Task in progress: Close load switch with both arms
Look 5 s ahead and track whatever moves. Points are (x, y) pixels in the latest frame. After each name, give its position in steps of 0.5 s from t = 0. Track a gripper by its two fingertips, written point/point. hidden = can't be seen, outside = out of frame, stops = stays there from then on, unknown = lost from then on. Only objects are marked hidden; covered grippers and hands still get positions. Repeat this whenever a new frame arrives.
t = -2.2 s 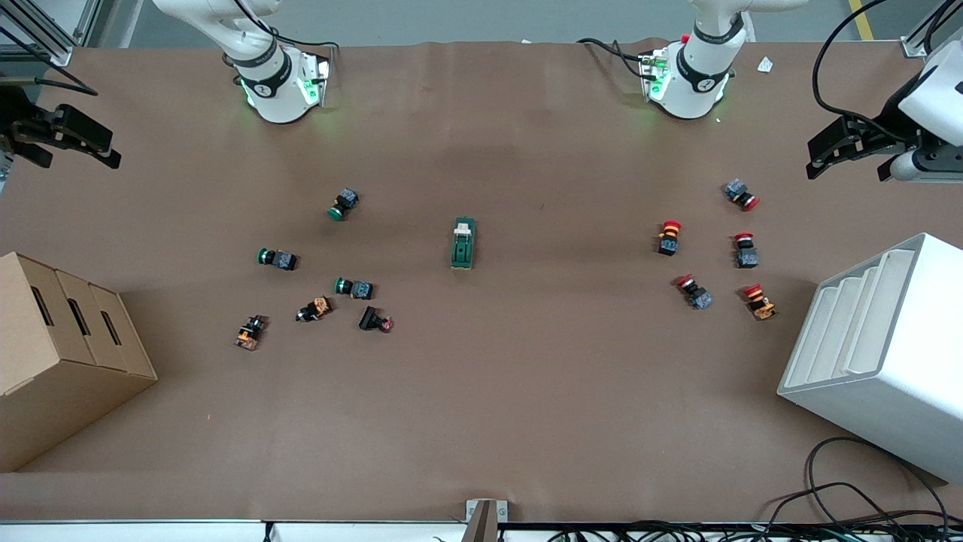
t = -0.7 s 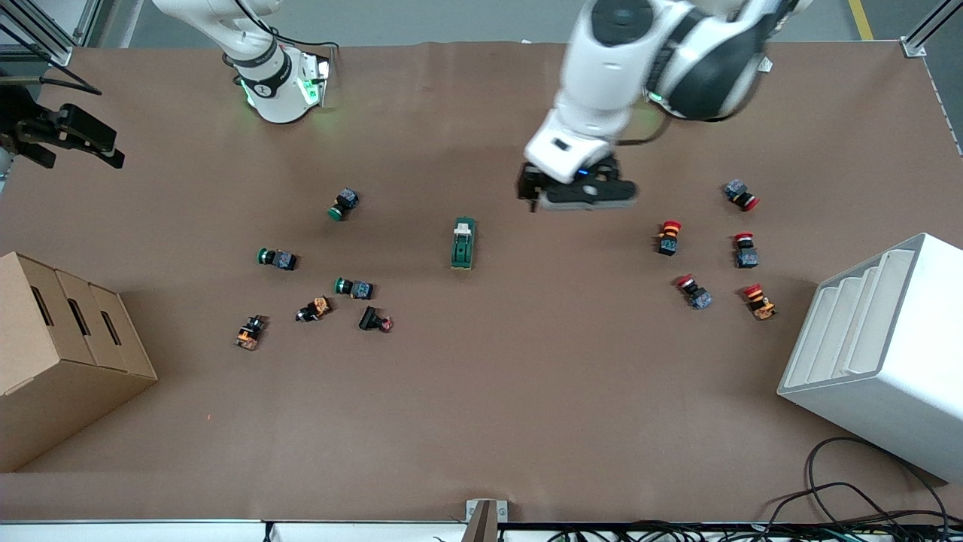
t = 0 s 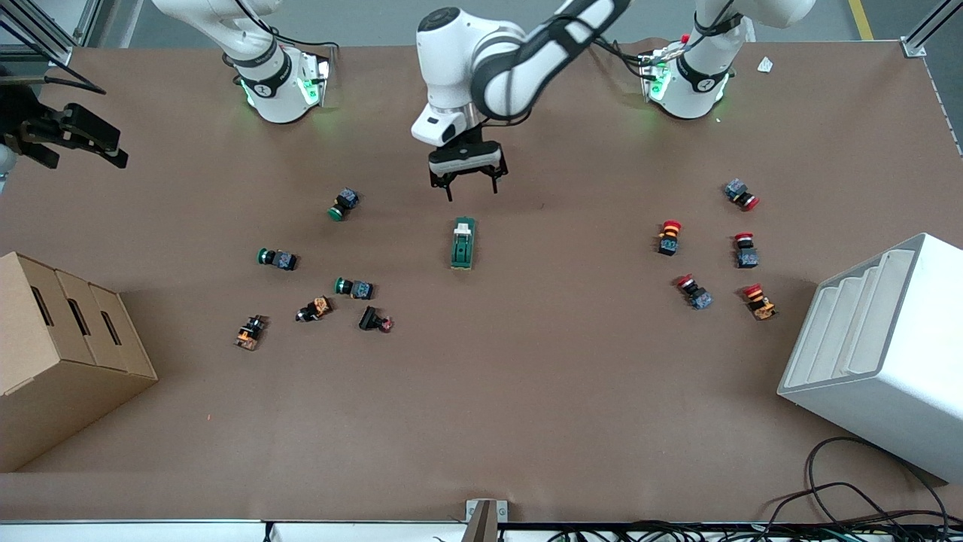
robot's left gripper: (452, 199)/(493, 191) (437, 203)/(475, 199) (444, 214)/(481, 213) (446, 219)/(482, 220) stops
robot's right gripper: (60, 163)/(124, 162) (71, 184)/(132, 185) (114, 214)/(170, 219) (224, 229)/(273, 244) (312, 246)/(352, 265) (392, 230)/(427, 250) (434, 227)/(466, 247) (453, 220)/(483, 240) (462, 224)/(490, 245) (459, 228)/(487, 251) (458, 247)/(485, 271)

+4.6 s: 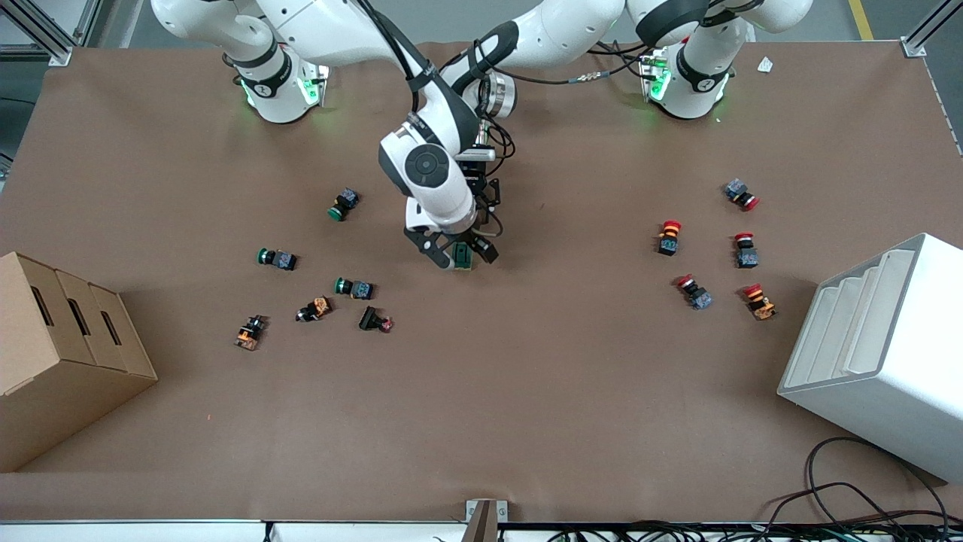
robot's left gripper: (449, 222)/(485, 223) (449, 222)/(485, 223) (450, 223)/(486, 224) (451, 231)/(487, 231) (451, 228)/(487, 227) (439, 225)/(477, 220) (438, 247)/(479, 234) (489, 270)/(537, 252) (579, 298)/(634, 280) (635, 308)/(695, 293) (736, 292)/(798, 275)
robot's right gripper: (460, 233)/(487, 257) (458, 248)/(485, 272) (461, 257)/(488, 281) (456, 275)/(484, 298) (416, 292)/(448, 313) (327, 302)/(366, 317) (242, 299)/(288, 306) (140, 283)/(191, 284) (98, 279)/(151, 279) (89, 279)/(144, 278) (88, 277)/(143, 277)

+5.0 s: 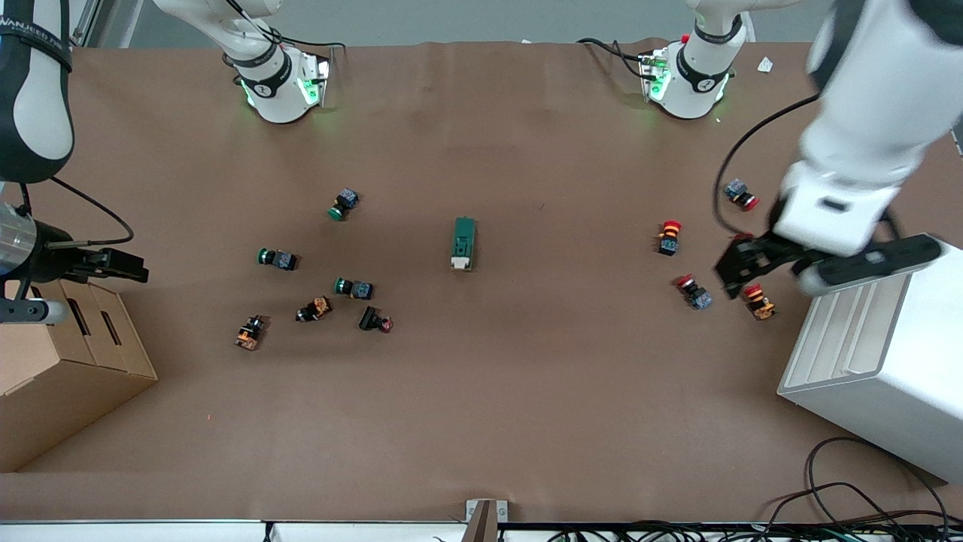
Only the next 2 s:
robot's left gripper: (731, 294)/(793, 277) (822, 231)/(890, 219) (822, 174)/(889, 173) (814, 156)/(881, 156) (795, 160)/(861, 163)
robot's right gripper: (88, 277)/(143, 277) (75, 256)/(133, 255) (59, 212)/(119, 211) (47, 190)/(109, 189) (38, 173)/(102, 172)

